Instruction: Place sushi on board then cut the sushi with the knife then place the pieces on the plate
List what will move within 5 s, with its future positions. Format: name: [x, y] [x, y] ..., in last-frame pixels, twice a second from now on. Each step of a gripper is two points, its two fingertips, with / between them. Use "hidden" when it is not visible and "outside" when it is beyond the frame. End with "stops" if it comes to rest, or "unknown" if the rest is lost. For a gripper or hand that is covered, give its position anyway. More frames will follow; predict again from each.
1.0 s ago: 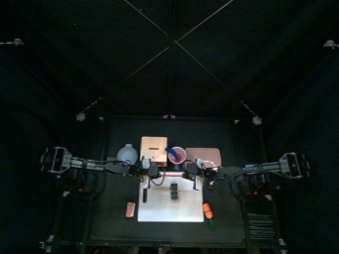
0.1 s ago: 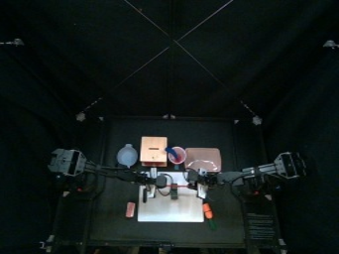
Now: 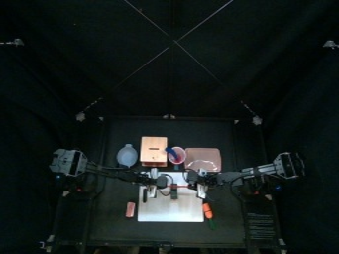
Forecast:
red knife: [177, 186] [178, 186] [178, 186] [178, 187] [177, 188] [177, 188] [177, 189] [178, 190] [178, 190] [178, 192] [177, 193]
robot's left gripper: [166, 187]/[165, 191] [166, 187]/[165, 192] [166, 187]/[165, 192] [166, 188]/[165, 192] [166, 187]/[165, 191] [166, 182]/[166, 187] [165, 189]/[164, 194] [165, 192]/[164, 196] stops
robot's right gripper: [189, 187]/[190, 185] [190, 187]/[190, 185] [190, 186]/[190, 184] [190, 186]/[190, 185] [190, 186]/[190, 185] [189, 182]/[190, 180] [190, 187]/[190, 185] [191, 189]/[191, 187] [191, 189]/[191, 188] [191, 191]/[192, 190] [192, 195]/[192, 193]

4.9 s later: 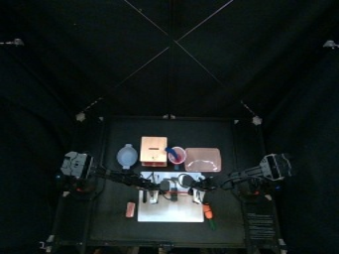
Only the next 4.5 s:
red knife: [177, 193] [177, 196] [176, 197] [176, 200] stops
dark green sushi piece: [174, 199] [174, 202] [174, 203] [174, 203] [174, 203] [174, 203] [174, 203] [174, 204] [174, 207] [174, 208]
robot's left gripper: [164, 194]/[163, 198] [163, 196]/[163, 201] [163, 197]/[163, 201] [162, 202]/[161, 207] [162, 203]/[162, 207] [163, 202]/[162, 207] [163, 202]/[162, 206] [163, 202]/[162, 206] [162, 204]/[161, 208] [162, 205]/[161, 210]
robot's right gripper: [192, 195]/[192, 193] [192, 198]/[192, 196] [191, 198]/[192, 197] [191, 202]/[191, 200] [192, 202]/[192, 200] [191, 201]/[192, 200] [192, 201]/[192, 200] [192, 202]/[192, 201] [192, 207]/[192, 206] [192, 208]/[192, 207]

